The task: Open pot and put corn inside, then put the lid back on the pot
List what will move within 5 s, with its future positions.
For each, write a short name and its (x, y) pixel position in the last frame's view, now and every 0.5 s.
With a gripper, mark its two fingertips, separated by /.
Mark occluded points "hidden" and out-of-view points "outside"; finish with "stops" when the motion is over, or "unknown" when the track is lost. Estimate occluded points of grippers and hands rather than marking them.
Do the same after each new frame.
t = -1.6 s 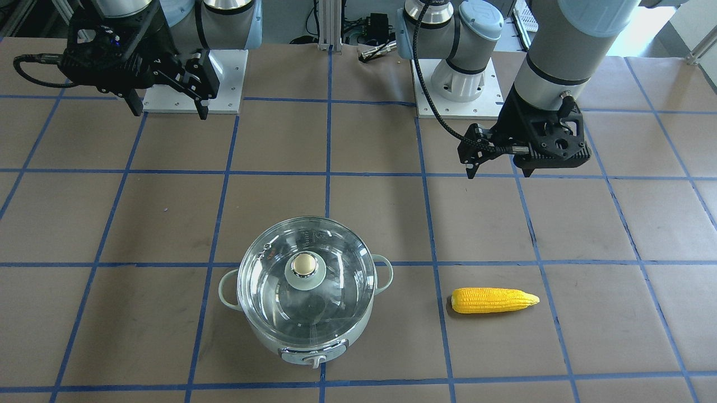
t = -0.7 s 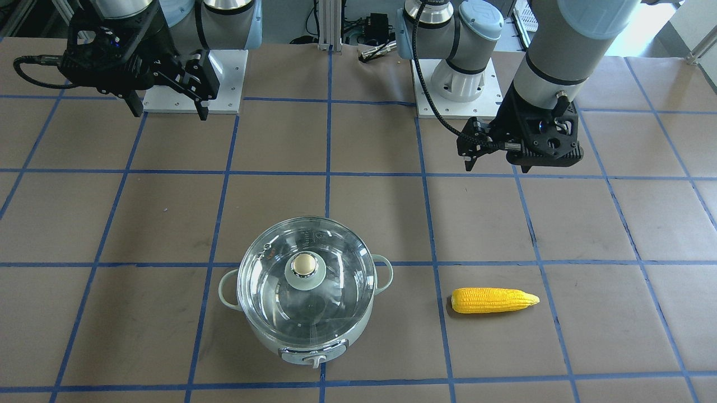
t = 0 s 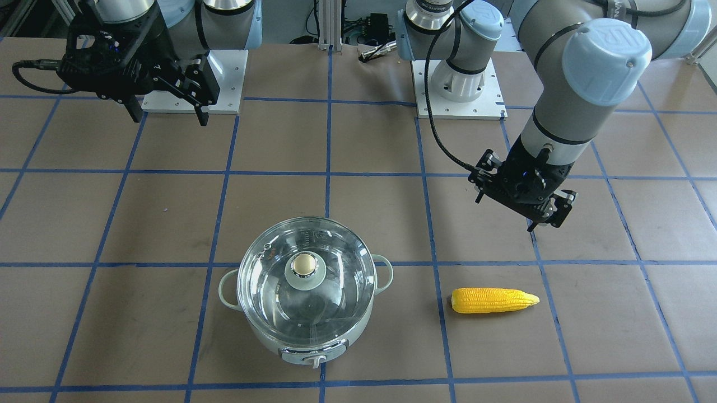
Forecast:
glass pot lid: (306, 279) (306, 279) (306, 279) (306, 279) (306, 279) (305, 280) (280, 242) (240, 201) (200, 182) (160, 163) (150, 158)
yellow corn cob: (493, 300) (493, 300) (493, 300) (493, 300) (493, 300) (493, 300) (493, 298) (491, 291) (486, 277) (481, 263) (436, 261)
robot's left gripper: (528, 227)/(480, 202) (532, 259)/(494, 223) (528, 284)/(497, 243) (516, 307)/(495, 264) (520, 317)/(506, 274) (511, 315)/(500, 273) (499, 315)/(489, 274) (494, 306)/(489, 286) (512, 304)/(506, 284) (507, 278)/(498, 261) (419, 259)/(411, 244)
robot's right gripper: (204, 128)/(143, 124) (226, 177)/(165, 175) (310, 239)/(254, 235) (328, 271)/(276, 268) (323, 278)/(279, 275) (316, 280)/(289, 278) (307, 255)/(277, 254) (231, 167)/(197, 166) (171, 133)/(137, 133) (159, 150)/(125, 150) (160, 152)/(126, 152)

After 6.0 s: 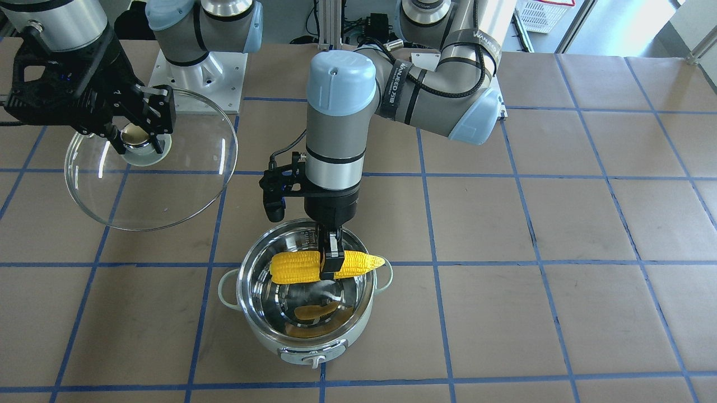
glass pot lid: (151, 159) (151, 159) (151, 159) (152, 160) (152, 161) (182, 179) (259, 225) (303, 255) (304, 265) (305, 274) (306, 279)
yellow corn cob: (325, 265) (321, 273) (317, 279) (313, 285) (308, 290) stops
robot's left gripper: (327, 279)/(324, 263) (320, 288)/(318, 273) (319, 289)/(317, 276) (323, 293)/(315, 256) (338, 278)/(322, 238) (460, 283)/(417, 245) (517, 266)/(461, 241) (525, 208)/(470, 197) (535, 188)/(481, 183) (502, 189)/(453, 187) (499, 194)/(450, 192)
robot's right gripper: (161, 152)/(127, 153) (161, 152)/(126, 153) (161, 152)/(127, 153) (160, 152)/(126, 153) (161, 153)/(127, 153) (173, 165)/(139, 165) (273, 219)/(241, 219) (324, 251)/(295, 252) (321, 266)/(293, 268) (318, 271)/(290, 273) (319, 277)/(291, 279)

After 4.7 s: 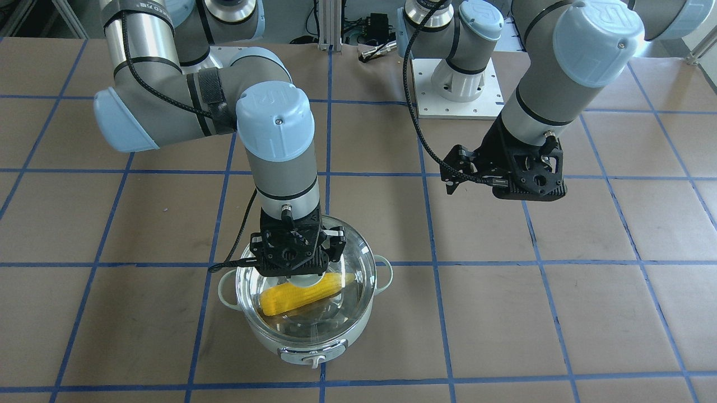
robot's left gripper: (499, 193)/(450, 191) (500, 189)/(450, 187) (488, 173)/(440, 171) (483, 174)/(436, 172) (483, 175)/(436, 173) (484, 175)/(437, 174) (486, 175)/(439, 174) (486, 175)/(439, 174) (486, 176)/(439, 174) (492, 187)/(444, 186) (496, 192)/(447, 192)
robot's right gripper: (318, 275)/(291, 277) (319, 279)/(292, 281) (318, 281)/(290, 283) (319, 279)/(291, 281) (318, 278)/(291, 279) (318, 278)/(290, 280) (323, 275)/(281, 279) (290, 247)/(233, 250) (201, 172)/(141, 174) (187, 142)/(127, 143) (186, 142)/(127, 143)

